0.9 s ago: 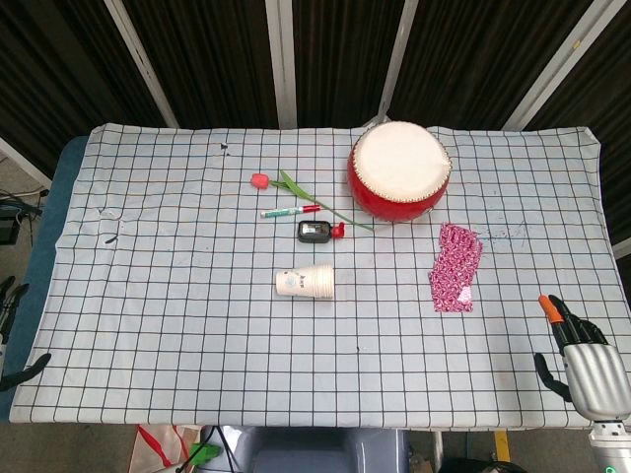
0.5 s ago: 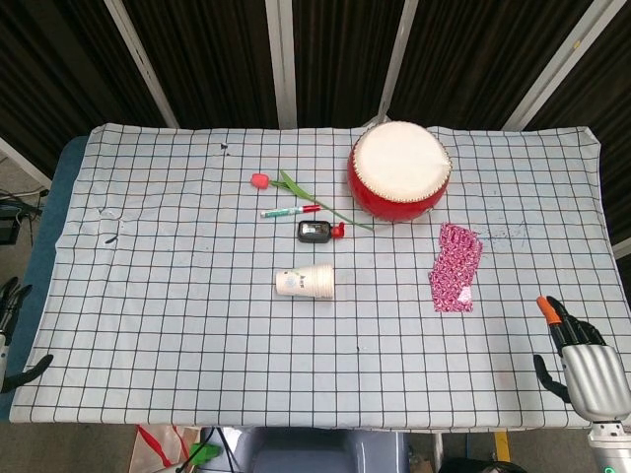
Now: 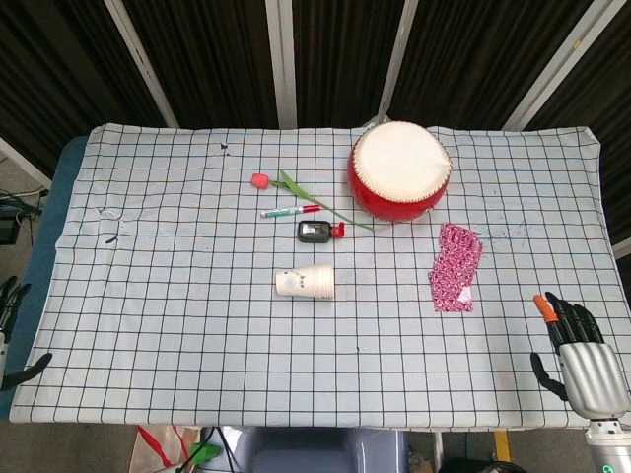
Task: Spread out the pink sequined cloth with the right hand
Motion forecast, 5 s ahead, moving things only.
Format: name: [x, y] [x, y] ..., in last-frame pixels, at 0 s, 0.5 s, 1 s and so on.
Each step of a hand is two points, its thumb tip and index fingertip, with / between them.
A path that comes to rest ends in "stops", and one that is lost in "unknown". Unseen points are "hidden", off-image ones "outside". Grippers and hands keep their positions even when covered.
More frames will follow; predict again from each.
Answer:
pink patterned card: [453, 299] [453, 299] [453, 299] [453, 299] [453, 299] [453, 299] [453, 302] [453, 315] [453, 329] stops
right robot hand: [533, 354]/[536, 297] [524, 357]/[524, 301] [513, 348]/[506, 298] [501, 338]/[488, 297] [489, 336]/[472, 300] [475, 336]/[457, 302] [472, 337]/[455, 304] [474, 351]/[455, 318] [477, 360]/[457, 328] [476, 344]/[457, 309] [475, 329]/[459, 295]

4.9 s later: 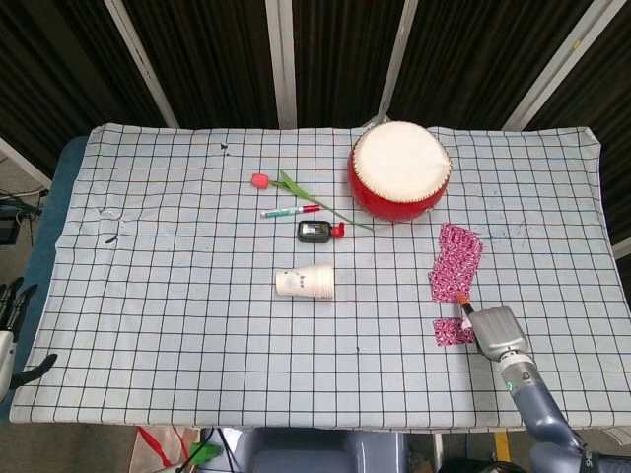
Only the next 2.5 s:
pink patterned card: [451, 289] [445, 286] [427, 292] [410, 300] [401, 305] [401, 305]
right robot hand: [476, 330]/[460, 296] [469, 324]/[454, 291] [454, 325]/[437, 294] [436, 332]/[420, 302] [424, 336]/[406, 306] [444, 321]/[428, 276]

